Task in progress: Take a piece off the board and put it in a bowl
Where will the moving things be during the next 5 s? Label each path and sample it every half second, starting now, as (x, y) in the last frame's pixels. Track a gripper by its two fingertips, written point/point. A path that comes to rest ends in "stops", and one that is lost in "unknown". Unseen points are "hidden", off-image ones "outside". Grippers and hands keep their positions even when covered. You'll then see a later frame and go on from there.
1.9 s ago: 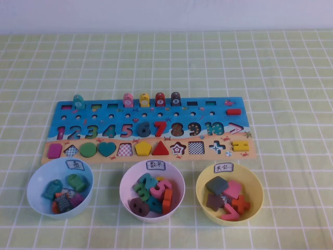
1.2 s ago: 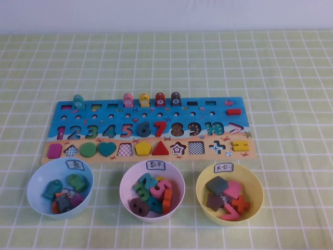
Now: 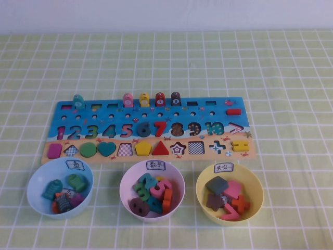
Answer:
robot's left gripper: outside outside outside (7, 111)/(7, 111) (29, 111)/(29, 111) (32, 123)/(35, 124) (24, 117)/(49, 122) (32, 132)/(56, 136) (38, 140)/(61, 144) (44, 146)/(65, 150) (41, 147)/(58, 149)

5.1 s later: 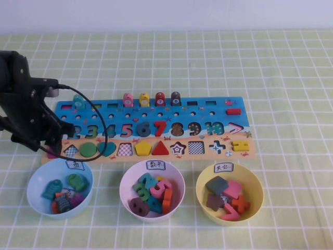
magenta rectangular block: (55, 151) (55, 151) (55, 151) (54, 149) (41, 107) hidden hidden hidden hidden (240, 207) (240, 207)
robot's left gripper: (40, 147)/(57, 149) (45, 146)/(61, 148) (47, 151)/(63, 153) (49, 150)/(59, 151) (35, 106)/(45, 108) (135, 126)/(143, 131) (207, 166)/(214, 173) (218, 181)/(227, 191) (214, 168)/(219, 173) (206, 145)/(207, 145) (151, 173)/(151, 173)

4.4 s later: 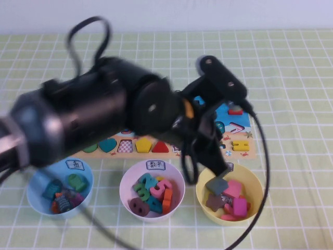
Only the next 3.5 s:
robot's left gripper: (216, 142)/(216, 143) (162, 167)/(162, 167) (104, 193)/(104, 193) (69, 196)/(69, 197) (53, 206)/(53, 206) outside outside outside

